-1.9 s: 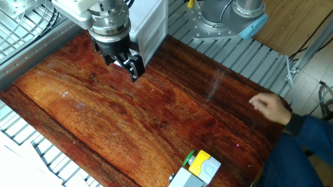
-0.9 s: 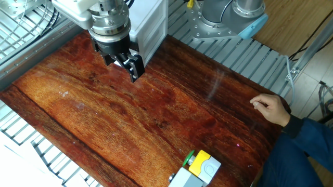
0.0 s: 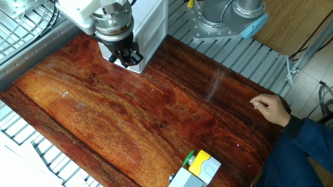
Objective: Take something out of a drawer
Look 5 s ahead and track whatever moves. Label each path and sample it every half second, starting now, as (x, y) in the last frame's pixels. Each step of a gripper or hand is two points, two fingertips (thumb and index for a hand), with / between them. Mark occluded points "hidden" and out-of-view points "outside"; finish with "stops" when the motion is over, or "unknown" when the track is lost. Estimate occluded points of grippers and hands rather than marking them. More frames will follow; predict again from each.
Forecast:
white plastic drawer cabinet: (133, 28) (133, 28) (133, 28) (133, 28) (133, 28) (133, 28) (129, 31) (124, 33) (119, 38) (112, 44) (107, 49)
white drawer with black handle: (131, 22) (131, 22) (131, 22) (131, 22) (131, 22) (131, 22) (126, 26) (121, 29) (115, 35) (108, 41) (102, 46)
hand on the right: (254, 103)/(250, 102) (254, 103)/(250, 102) (254, 103)/(250, 102) (246, 102)/(240, 94) (213, 43)/(210, 35) (181, 13)/(180, 10) (160, 5)/(166, 0) (153, 8)/(162, 0) (148, 14)/(151, 0) (141, 20)/(142, 6) (136, 25)/(136, 11)
hand on the left: outside outside outside (299, 168)/(285, 159) (304, 172)/(286, 159) outside outside outside outside outside outside
gripper: (127, 62)/(126, 62) (127, 60)/(126, 60) (120, 53)/(119, 53) (98, 47)/(95, 47) (97, 53)/(90, 56) (99, 45)/(97, 47) (103, 41)/(102, 42) (103, 43)/(102, 43) (93, 49)/(92, 49) (86, 56)/(86, 57) (75, 65)/(75, 65)

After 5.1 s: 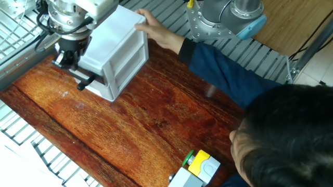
white plastic drawer cabinet: (106, 50) (99, 55) stops
white drawer with black handle: (101, 47) (94, 52) stops
hand on the right: (135, 26)/(135, 11) (132, 33)/(131, 17) (218, 78)/(216, 72) (242, 97)/(239, 96) stops
gripper: (74, 66)/(74, 66) (67, 73)/(67, 73) (63, 78)/(62, 79) (81, 76)/(80, 76) (91, 78)/(85, 81) (104, 81)/(95, 87) (106, 84)/(98, 91) (103, 81)/(96, 88) (102, 78)/(95, 84) (102, 80)/(96, 86) (100, 81)/(94, 86)

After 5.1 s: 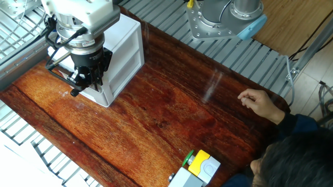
white drawer with black handle: (94, 52) (94, 53) (94, 53) (94, 54) (94, 54) (94, 55) (94, 56) (96, 55) (98, 55) (98, 55) (95, 60)
gripper: (100, 81)/(94, 86) (95, 84)/(95, 84) (94, 84)/(93, 84) (92, 85)/(92, 85) (92, 86)/(92, 86) (92, 86)/(91, 86) (92, 87)/(92, 87) (95, 87)/(94, 87) stops

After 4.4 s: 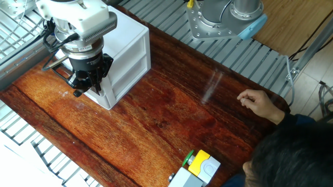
white plastic drawer cabinet: (104, 58) (104, 58) (104, 58) (105, 58) (102, 60) (100, 62) (99, 64) stops
white drawer with black handle: (99, 55) (95, 59) (92, 63) (88, 68) (82, 74) (77, 79) (75, 82) (74, 83) stops
gripper: (98, 87)/(98, 87) (97, 87)/(97, 87) (93, 91)/(92, 91) (84, 98)/(84, 99) (77, 105)/(77, 106) (72, 110)/(72, 110) (68, 114)/(68, 114) (69, 114)/(68, 114) (69, 115)/(61, 120) (66, 114)/(62, 117) (55, 101)/(54, 101)

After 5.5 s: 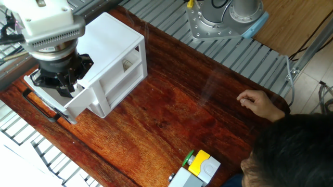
white plastic drawer cabinet: (98, 64) (98, 64) (98, 64) (98, 64) (98, 64) (101, 61) (104, 58) (114, 49) (118, 46) stops
white drawer with black handle: (73, 84) (73, 84) (73, 84) (73, 84) (73, 84) (76, 81) (79, 79) (94, 68) (98, 64) stops
gray and black box with red button: (69, 86) (69, 86) (69, 86) (69, 86) (69, 86) (74, 83) (79, 79) (93, 70) (96, 68) stops
hand on the right: (241, 99)/(237, 99) (241, 99)/(237, 99) (241, 99)/(237, 99) (218, 91)/(211, 85) (179, 77)/(167, 62) (166, 67)/(156, 55) (154, 57)/(145, 49) (154, 44)/(147, 37) (176, 52)/(171, 44) (246, 110)/(243, 111) (247, 107)/(245, 108)
gripper: (71, 86)/(71, 87) (71, 80)/(71, 80) (73, 81)/(72, 81) (75, 79)/(74, 79) (67, 84)/(67, 84) (65, 89)/(65, 89) (81, 83)/(80, 83) (85, 82)/(84, 82) (87, 81)/(87, 81) (92, 80)/(91, 81) (92, 79)/(92, 79)

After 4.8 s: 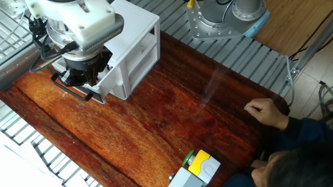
white drawer with black handle: (98, 64) (98, 64) (98, 64) (98, 64) (98, 64) (98, 65) (97, 66) (95, 67) (93, 69) stops
gray and black box with red button: (96, 68) (96, 68) (96, 68) (96, 68) (96, 68) (96, 68) (95, 69) (93, 71) (92, 72) stops
gripper: (92, 80)/(92, 80) (92, 79)/(91, 79) (91, 78)/(91, 78) (79, 75)/(78, 76) (79, 74)/(78, 74) (84, 72)/(84, 72) (84, 76)/(84, 77) (80, 79)/(80, 80) (75, 81)/(75, 82) (79, 75)/(72, 80) (92, 69)/(70, 77)

